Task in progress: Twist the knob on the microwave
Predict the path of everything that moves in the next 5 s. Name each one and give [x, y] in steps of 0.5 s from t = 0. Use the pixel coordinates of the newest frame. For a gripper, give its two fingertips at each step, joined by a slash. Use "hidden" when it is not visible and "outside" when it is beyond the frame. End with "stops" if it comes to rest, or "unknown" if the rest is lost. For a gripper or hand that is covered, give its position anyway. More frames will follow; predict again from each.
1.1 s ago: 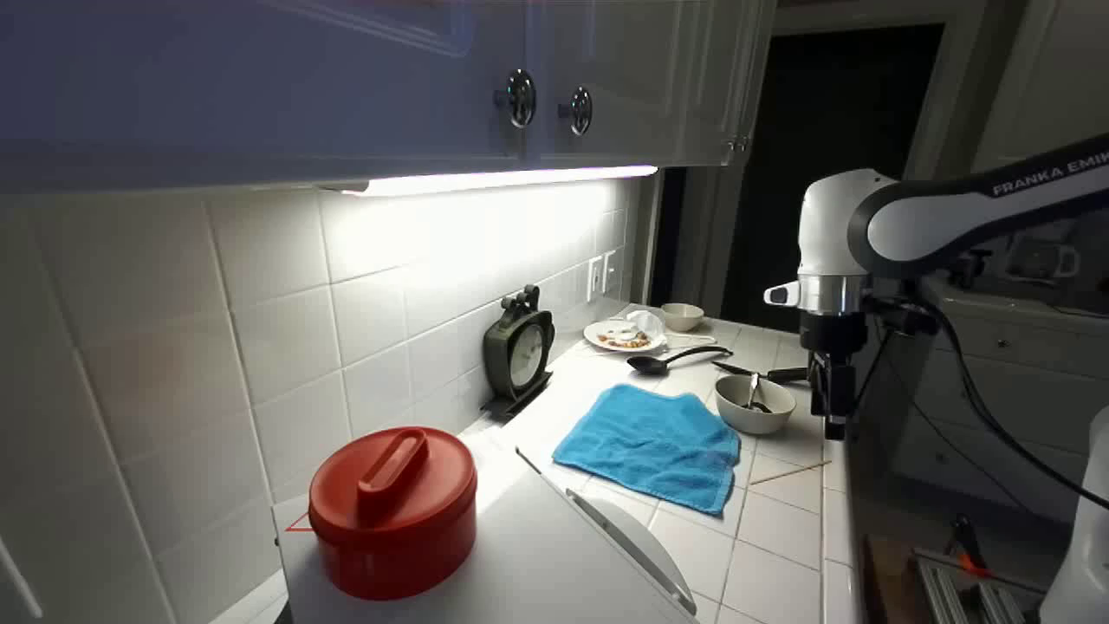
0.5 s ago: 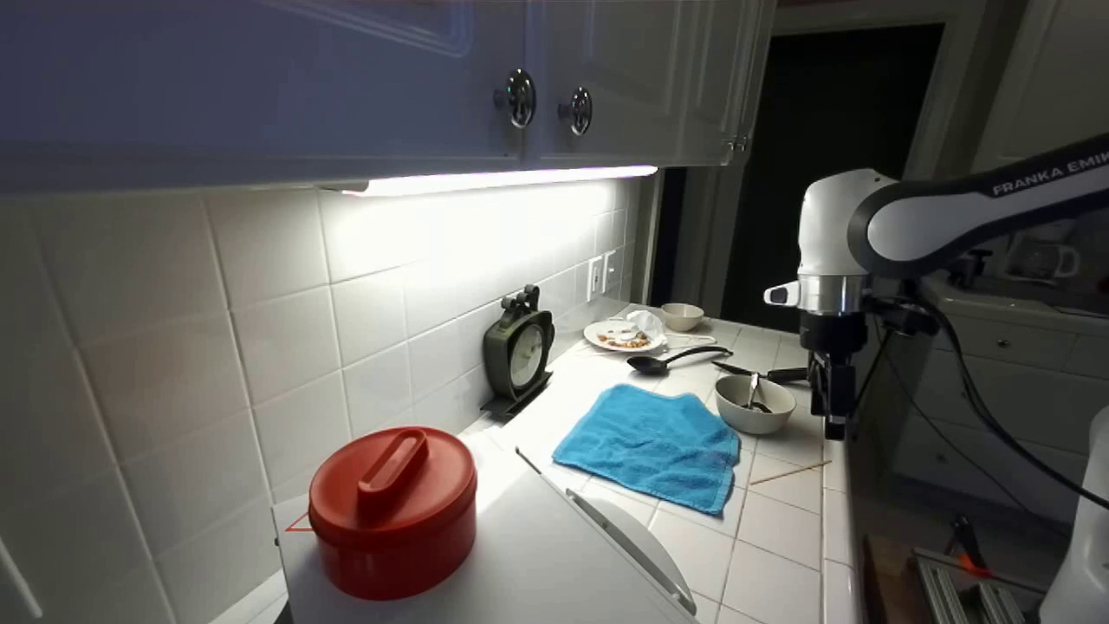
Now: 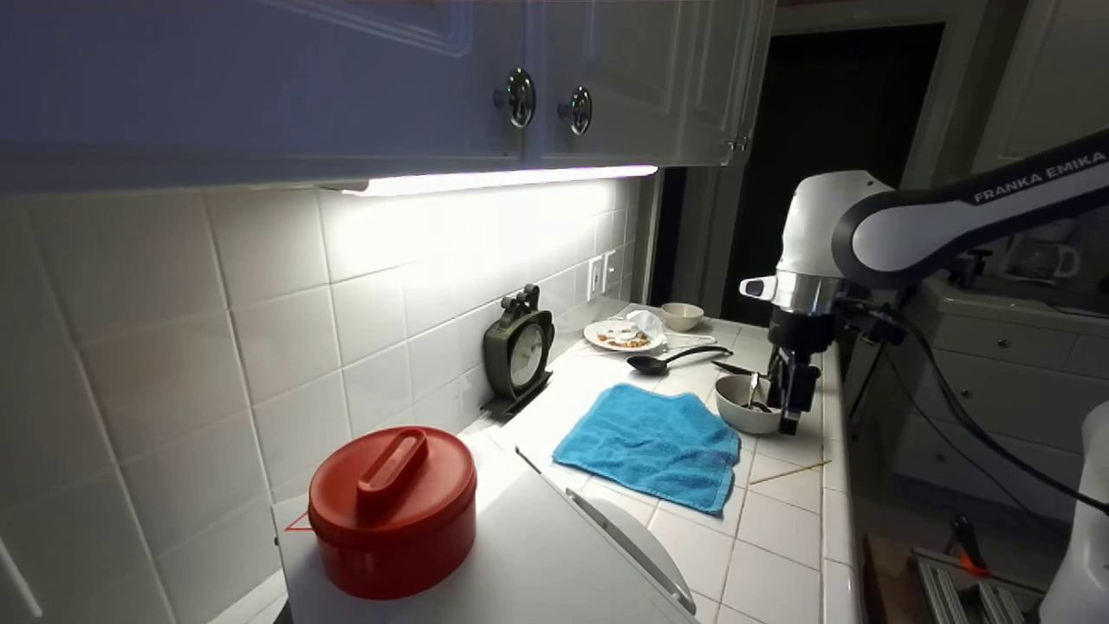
gripper: [773, 407]/[784, 432] [677, 419]/[694, 441] [620, 409]/[641, 420] [560, 454]/[578, 458] [529, 473]/[546, 476] [530, 470]/[538, 469] [525, 470]/[534, 467] [514, 472]/[524, 468] stops

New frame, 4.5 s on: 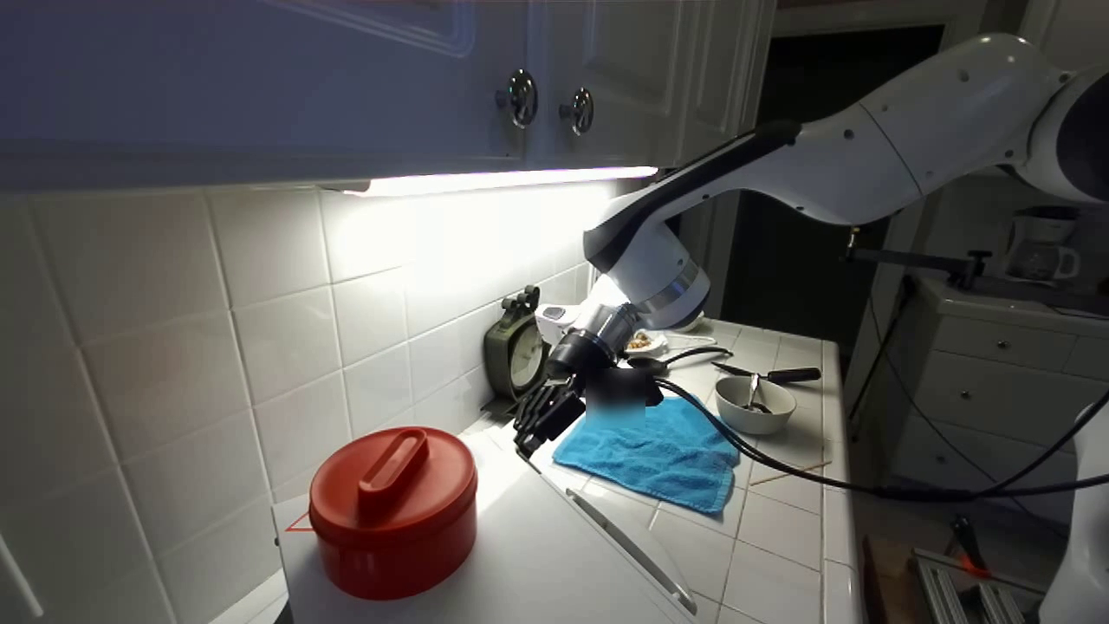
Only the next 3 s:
gripper: [513, 469]/[517, 470] [514, 468]/[518, 471] [523, 477]/[536, 492] [594, 472]/[628, 511] [662, 419]/[691, 458] [708, 336]/[716, 360] [706, 338]/[715, 361]

